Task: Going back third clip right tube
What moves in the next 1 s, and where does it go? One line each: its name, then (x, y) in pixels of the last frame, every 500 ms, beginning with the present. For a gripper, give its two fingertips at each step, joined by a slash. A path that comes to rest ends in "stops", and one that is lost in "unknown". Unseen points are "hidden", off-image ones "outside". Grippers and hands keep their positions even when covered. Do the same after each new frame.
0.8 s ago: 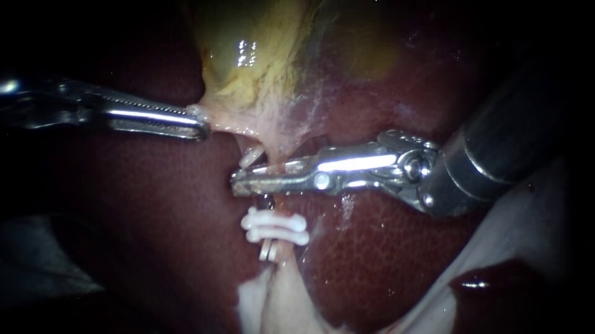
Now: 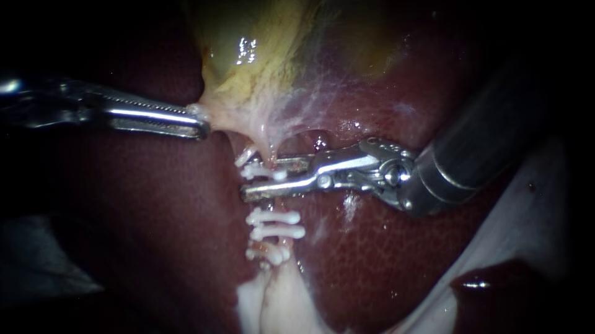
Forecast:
right gripper: (248, 166)/(243, 194) (265, 162)/(260, 196) (328, 154)/(325, 210)

